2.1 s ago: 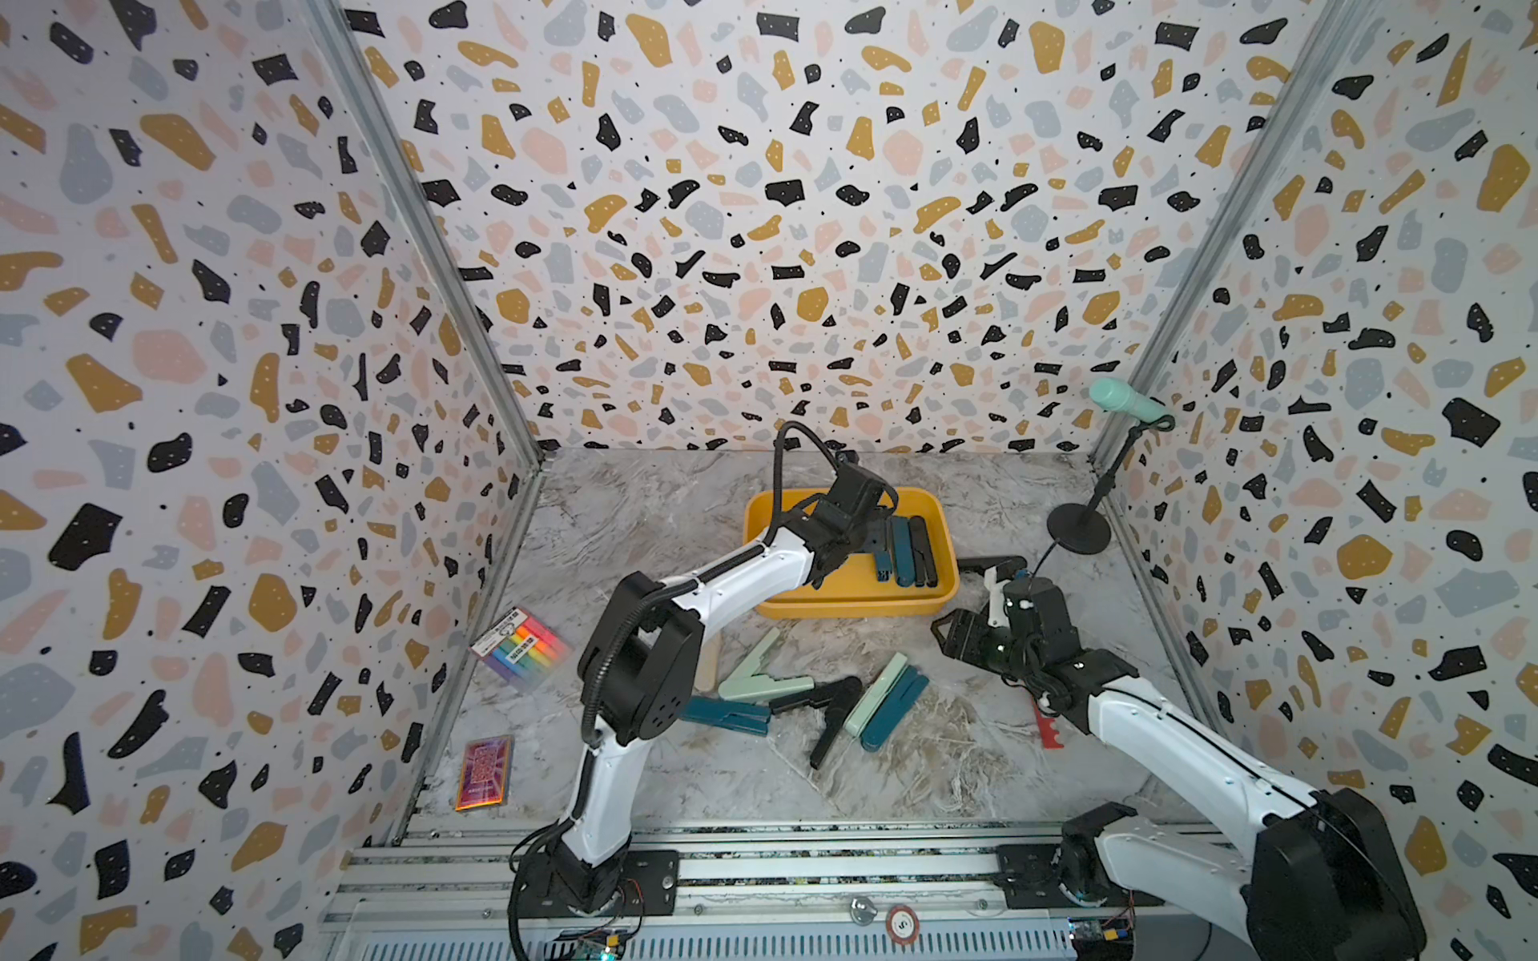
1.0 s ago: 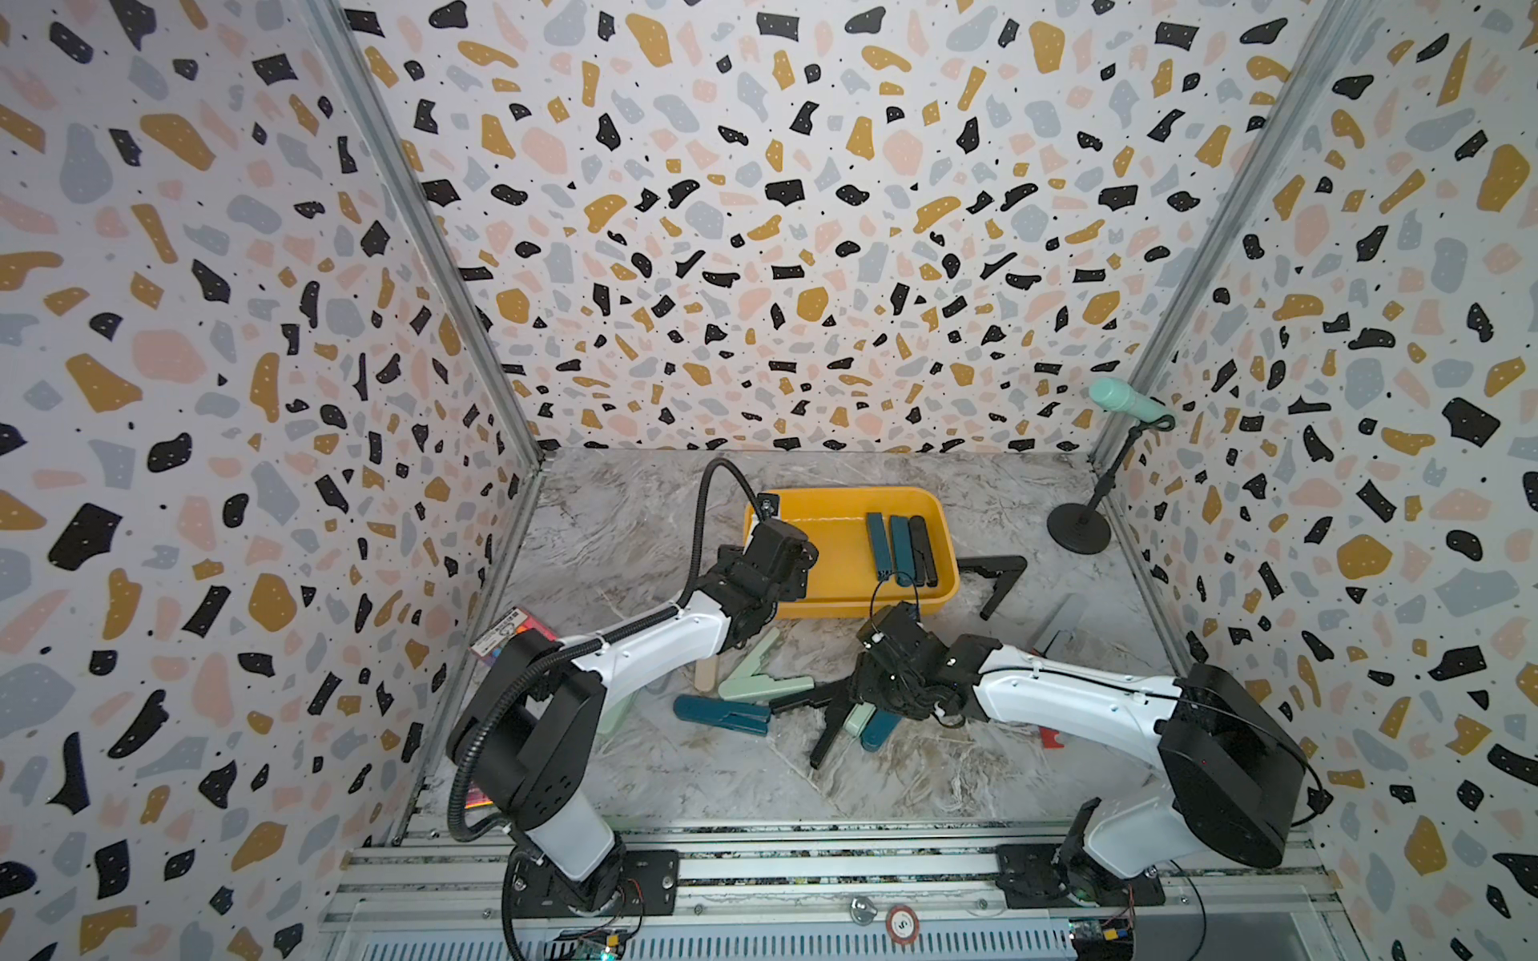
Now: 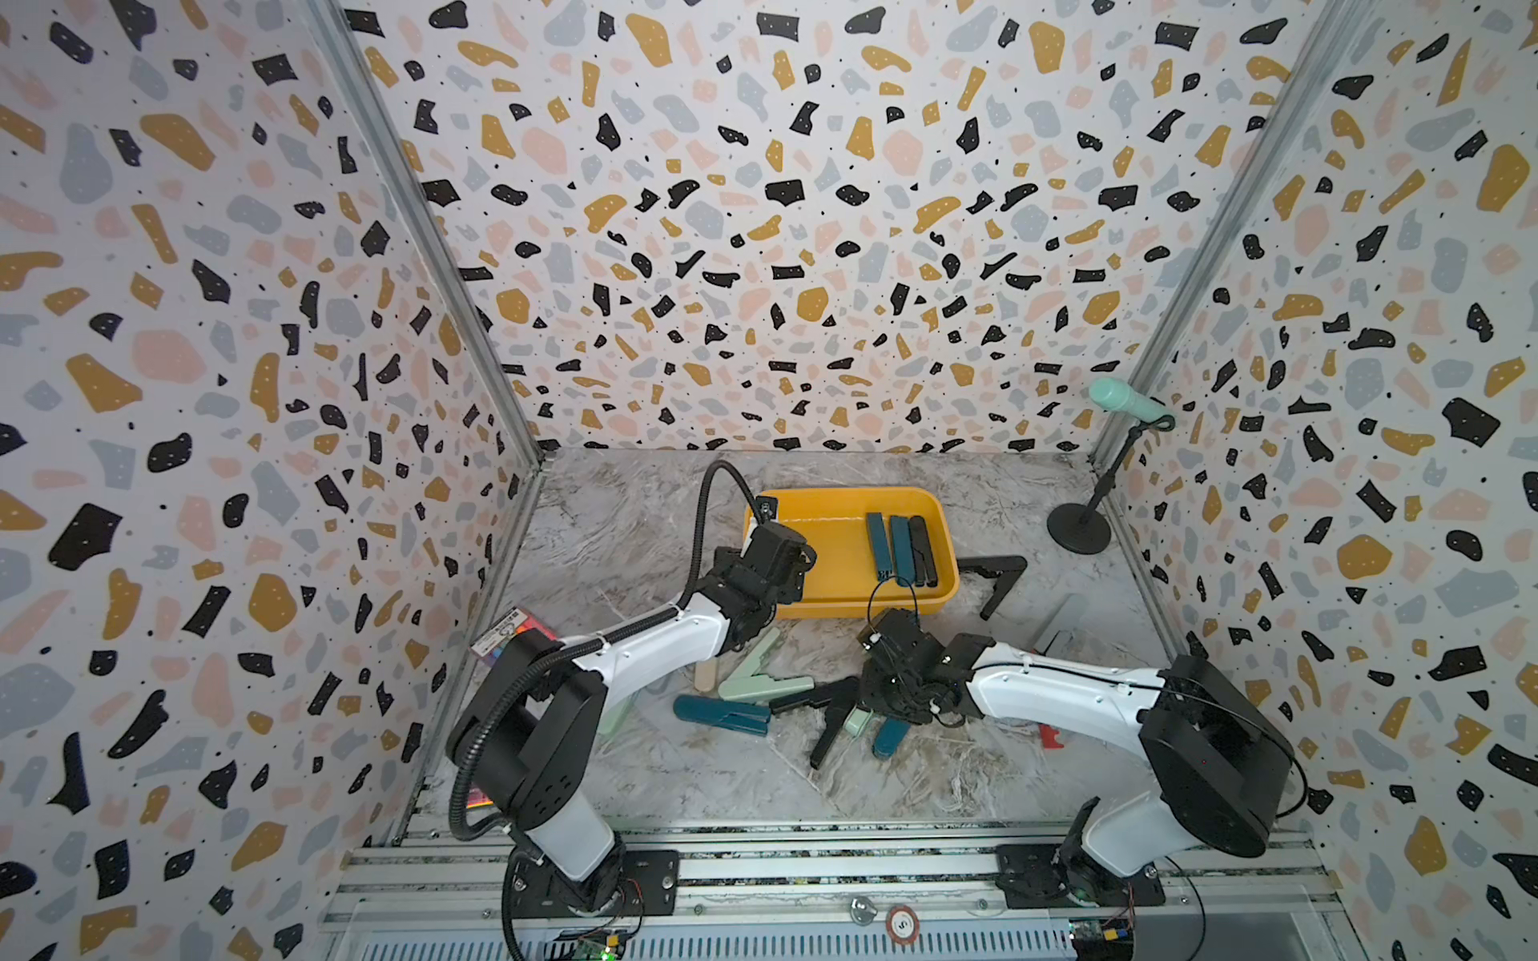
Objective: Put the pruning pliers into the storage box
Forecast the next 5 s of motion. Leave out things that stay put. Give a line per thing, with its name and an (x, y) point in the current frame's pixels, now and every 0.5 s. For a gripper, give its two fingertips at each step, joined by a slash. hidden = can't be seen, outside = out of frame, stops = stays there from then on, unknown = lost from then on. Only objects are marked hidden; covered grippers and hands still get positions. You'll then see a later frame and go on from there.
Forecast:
closed mint pliers: (872, 694) (882, 699) (887, 702) (890, 698) (904, 682) (889, 562) (848, 541) stops
left gripper: (774, 586)/(803, 589) (771, 589)/(800, 592) (767, 593)/(796, 595) (761, 596)/(789, 598) (743, 596)/(771, 598) stops
right gripper: (863, 697)/(889, 697) (872, 695)/(899, 700) (875, 699)/(902, 705) (875, 703)/(901, 708) (887, 685)/(913, 690) (877, 574)/(901, 577) (836, 553)/(860, 553) (848, 545)/(872, 545) stops

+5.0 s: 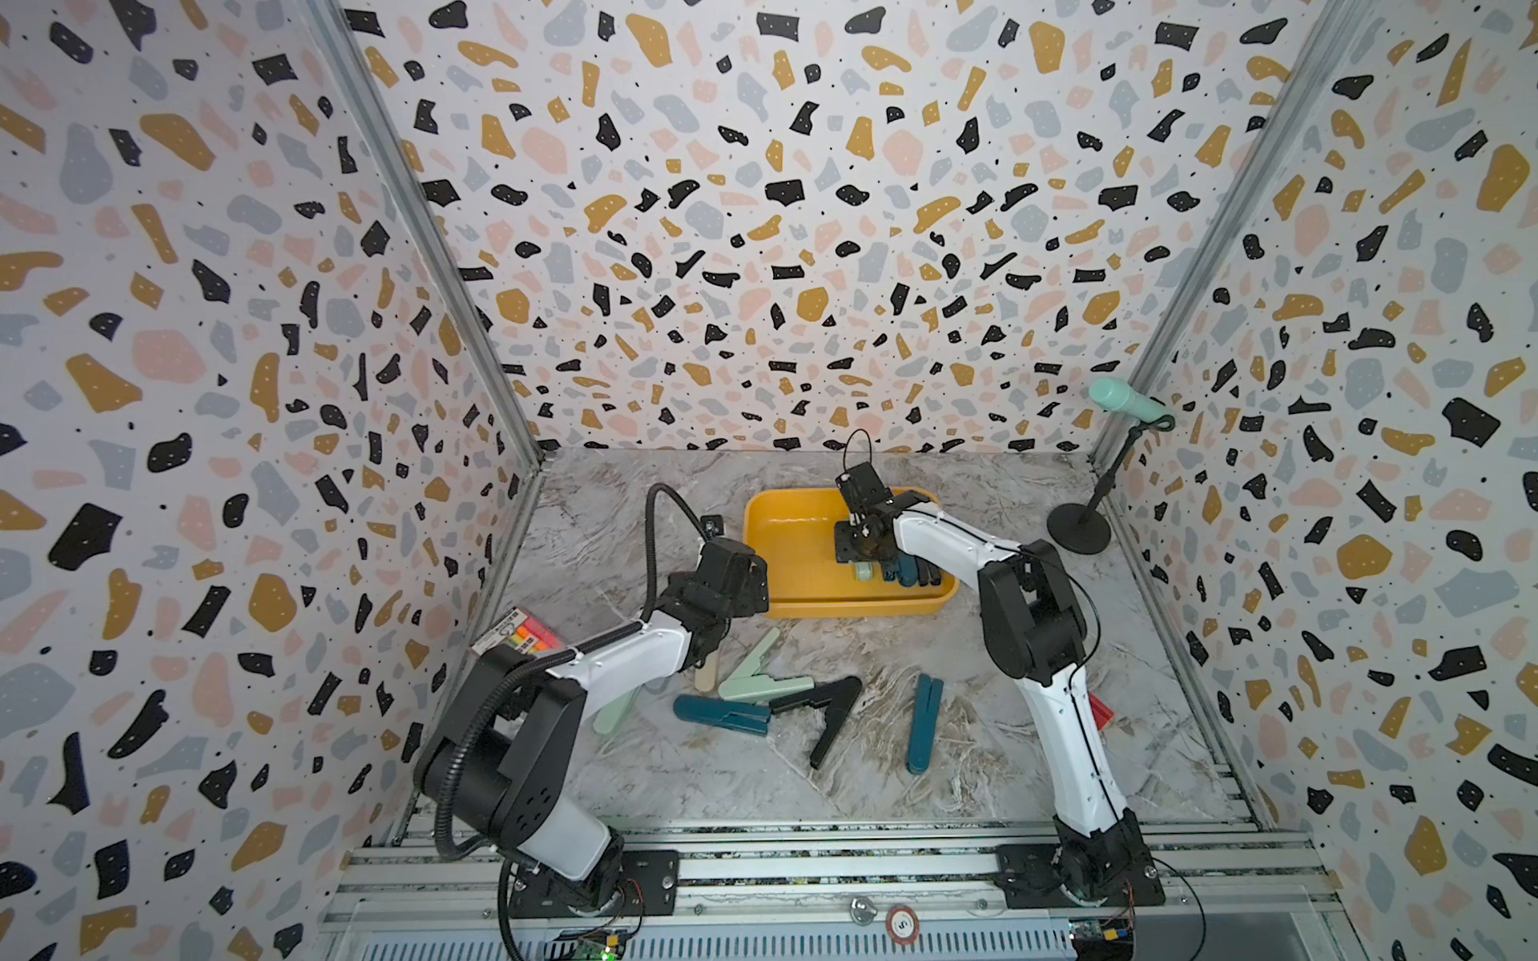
left gripper: (738, 598)/(767, 601) (743, 593)/(769, 598) (794, 610)/(816, 622) (920, 706)/(942, 726) (925, 745)/(959, 766) (923, 752)/(947, 766) (917, 740)/(939, 754) (894, 622)/(914, 637) (857, 574)/(876, 582) (835, 565)/(855, 569) (829, 563)/(849, 567)
right gripper: (839, 550)/(877, 550) (851, 497)/(882, 500) (917, 557)/(933, 542) (1009, 591)/(1016, 565) (1036, 605)/(1043, 577) (1033, 605)/(1041, 577) (1033, 605)/(1041, 577) (1022, 605)/(1029, 577) (1006, 605)/(1013, 578) stops

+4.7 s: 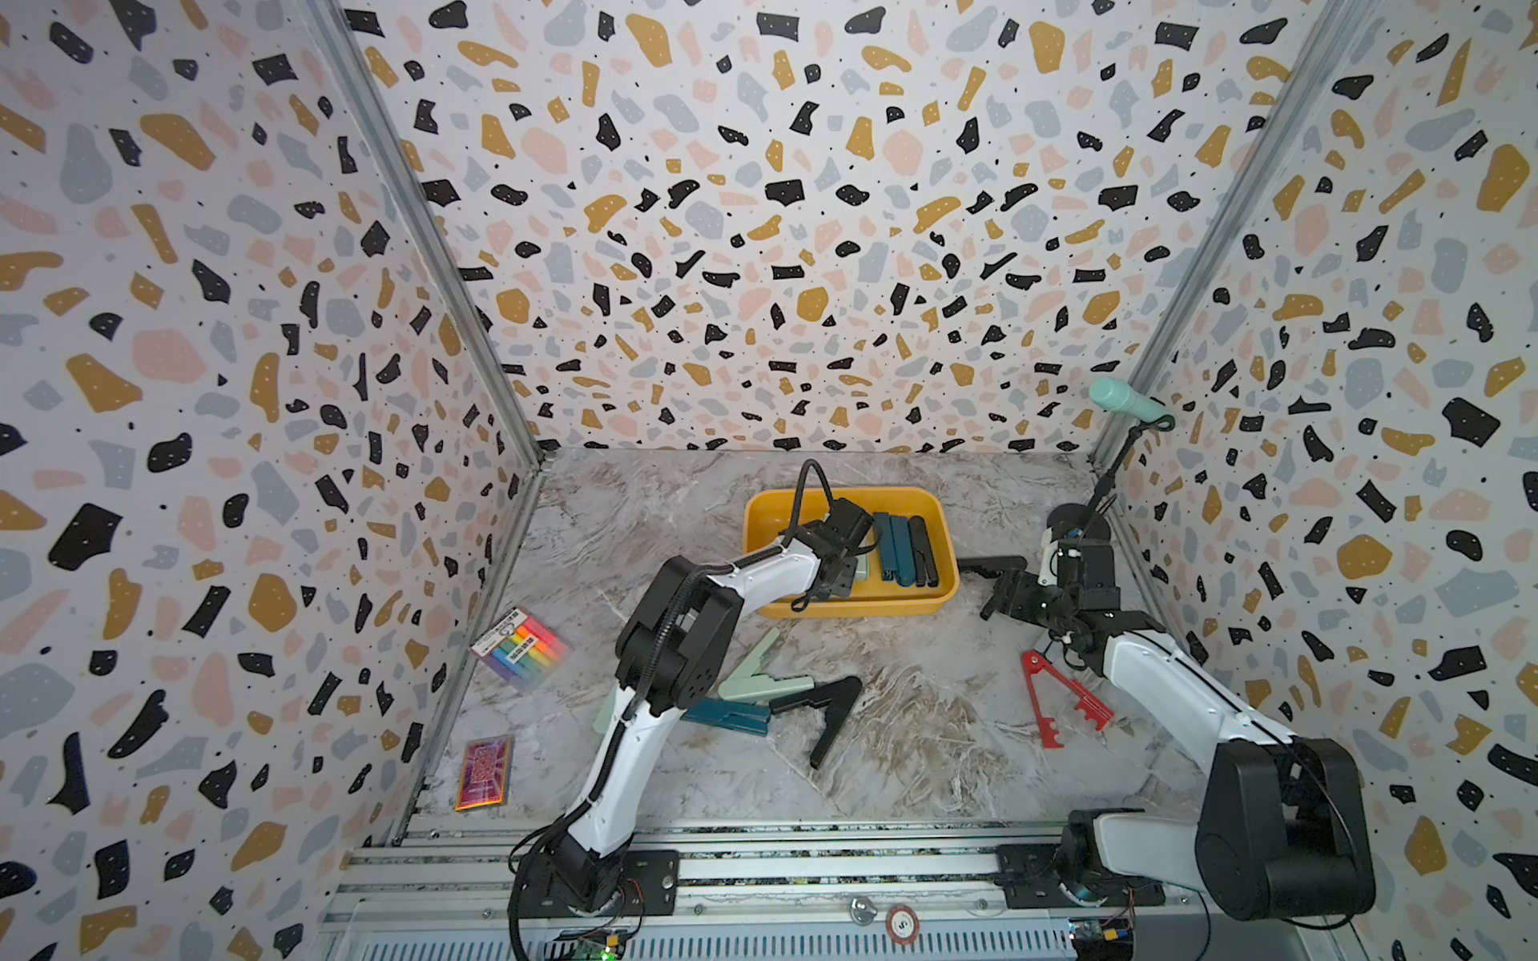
black pliers: (992, 579) (992, 579) (992, 579) (992, 579) (992, 579) (992, 579) (992, 579) (992, 579) (992, 580) (994, 574) (981, 537)
left gripper: (831, 565)/(851, 569) (827, 562)/(848, 565) (827, 558)/(852, 561) (829, 556)/(857, 558) (832, 554)/(861, 556) (831, 552)/(860, 554) (822, 555)/(851, 558) (811, 567)/(840, 571) (800, 574)/(829, 579) (778, 572)/(805, 578) (746, 564)/(766, 573)
right gripper: (995, 605)/(1002, 579) (995, 605)/(1002, 579) (995, 605)/(1002, 579) (995, 605)/(1002, 579) (996, 601)/(1004, 573) (994, 588)/(1002, 559) (993, 582)/(990, 552) (998, 588)/(978, 552) (1002, 585)/(975, 548) (1008, 570)/(989, 553) (991, 530)/(973, 519)

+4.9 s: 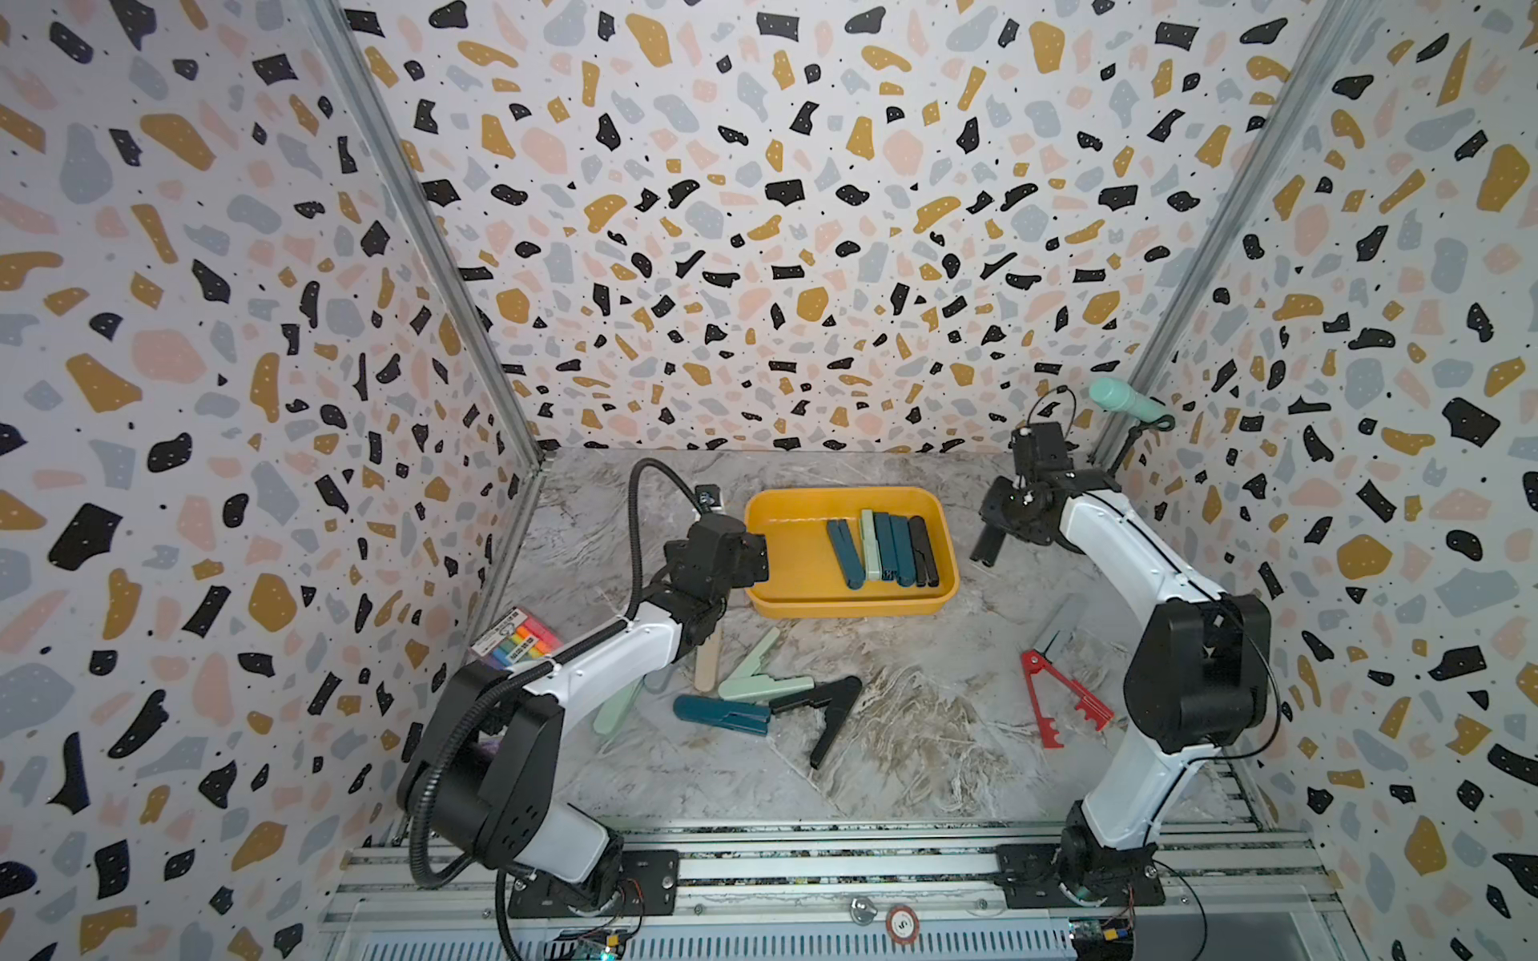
black pliers: (992, 536) (934, 541) (876, 546) (830, 550) (833, 548) (830, 546) (831, 544) (831, 542) (829, 541) (824, 538) (798, 543)
left gripper: (745, 565)/(767, 572) (748, 563)/(765, 577) (750, 561)/(763, 582) (753, 560)/(762, 586) (754, 560)/(764, 586) (757, 560)/(766, 586) (757, 560)/(767, 586) (761, 560)/(769, 587) (767, 560)/(774, 589) (783, 562)/(786, 589) (793, 569)/(795, 596)
right gripper: (1004, 529)/(983, 517) (936, 535)/(932, 528) (867, 541)/(882, 539) (813, 545)/(842, 547) (816, 543)/(847, 546) (817, 541)/(848, 543) (817, 539)/(848, 541) (817, 536)/(847, 540) (817, 533)/(846, 538) (812, 531)/(841, 536) (791, 541)/(815, 545)

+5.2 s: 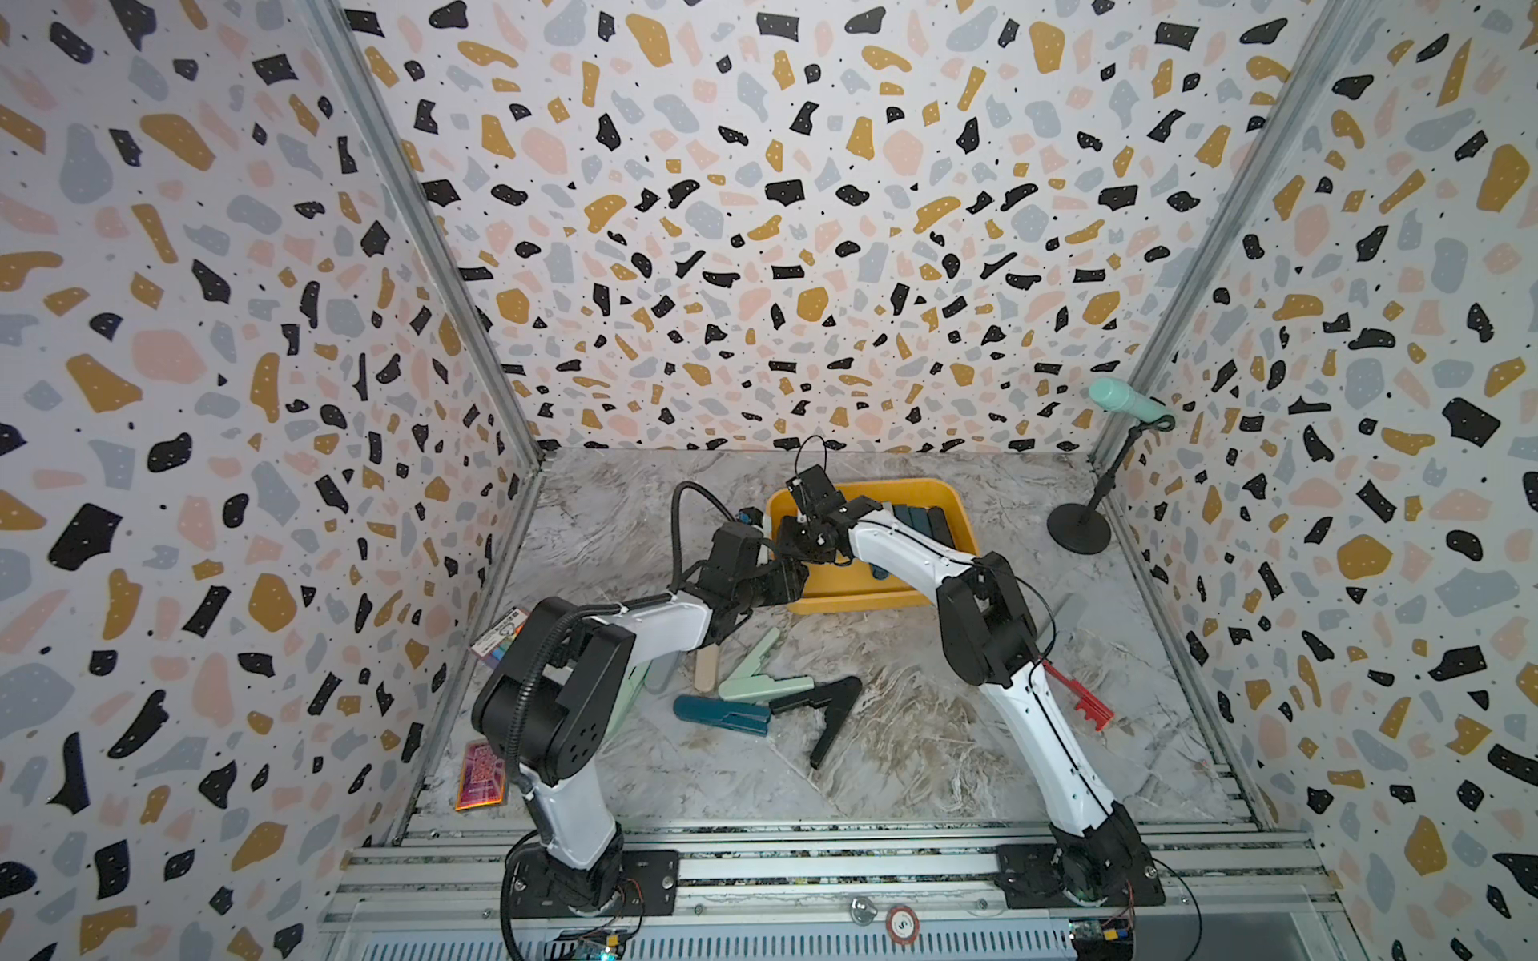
teal pliers: (721, 714) (721, 714) (721, 714) (721, 714) (721, 714) (721, 714) (721, 714) (721, 714) (721, 714) (721, 714) (782, 604)
left gripper: (793, 569)/(795, 596) (779, 561)/(785, 590) (760, 560)/(766, 590) (756, 590)/(757, 623) (767, 637)/(762, 673) (685, 603)/(702, 622) (642, 603)/(663, 617) (636, 606)/(658, 621) stops
right gripper: (781, 543)/(805, 550) (789, 541)/(813, 548) (798, 530)/(815, 522) (821, 532)/(831, 510) (846, 553)/(853, 526) (764, 641)/(791, 663) (719, 699)/(723, 730) (713, 699)/(717, 734) (723, 700)/(724, 733) (738, 702)/(738, 730) (790, 612)/(800, 618)

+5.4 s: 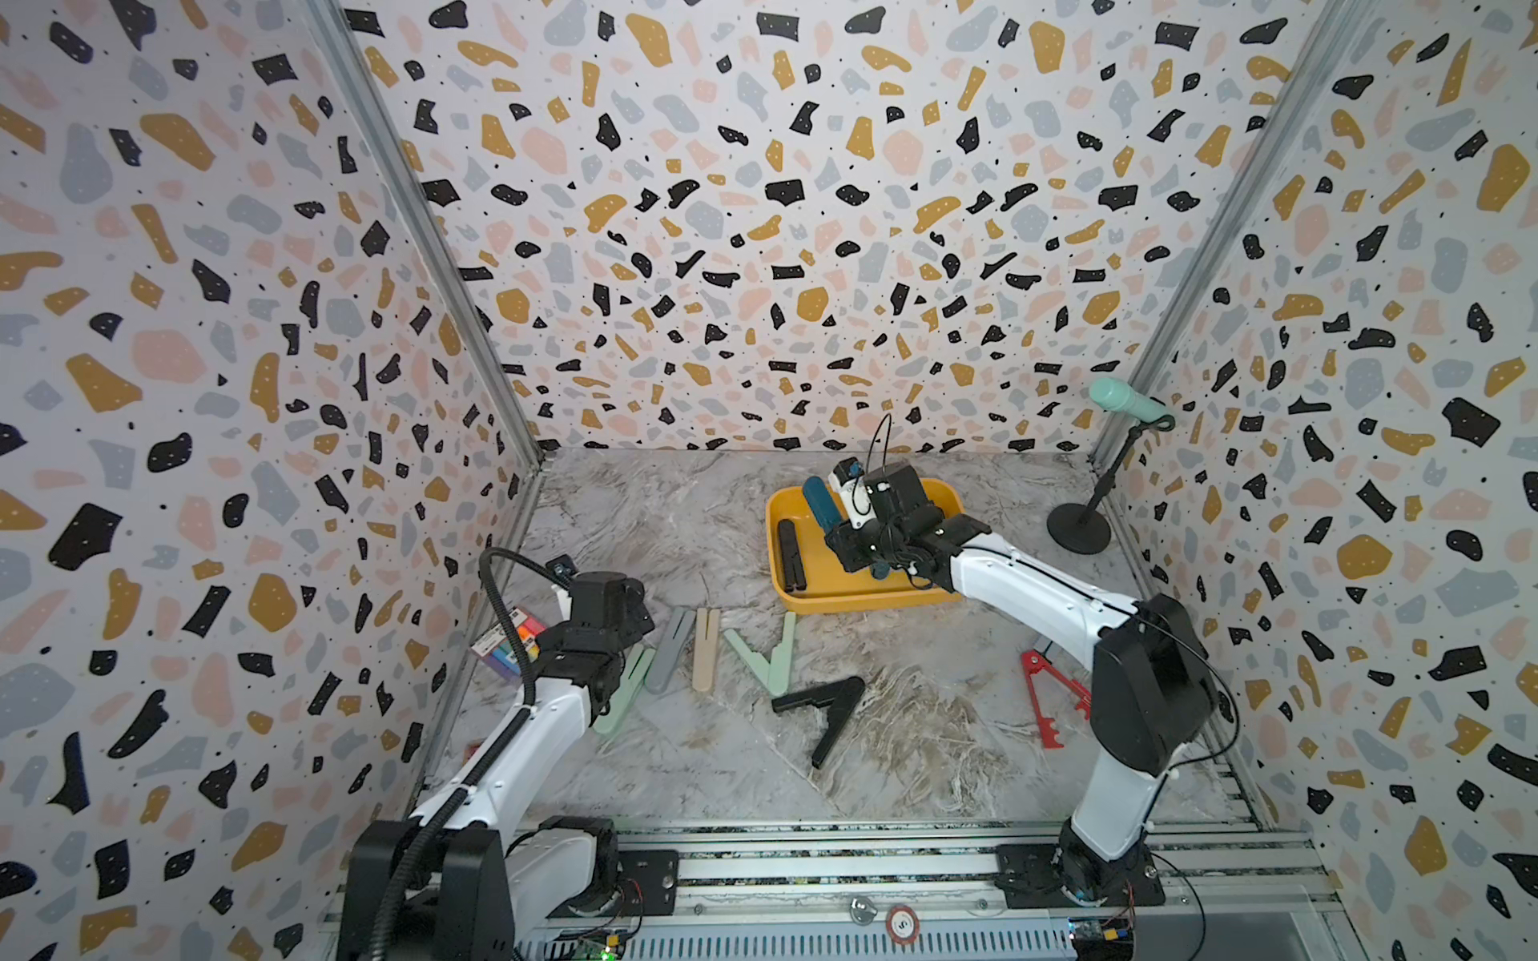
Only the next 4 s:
teal pliers: (831, 517) (823, 541) (823, 548) stops
right gripper: (831, 541)/(851, 529) (816, 557)/(838, 551) (815, 561)/(837, 556) (813, 561)/(838, 557) (809, 559)/(836, 557) stops

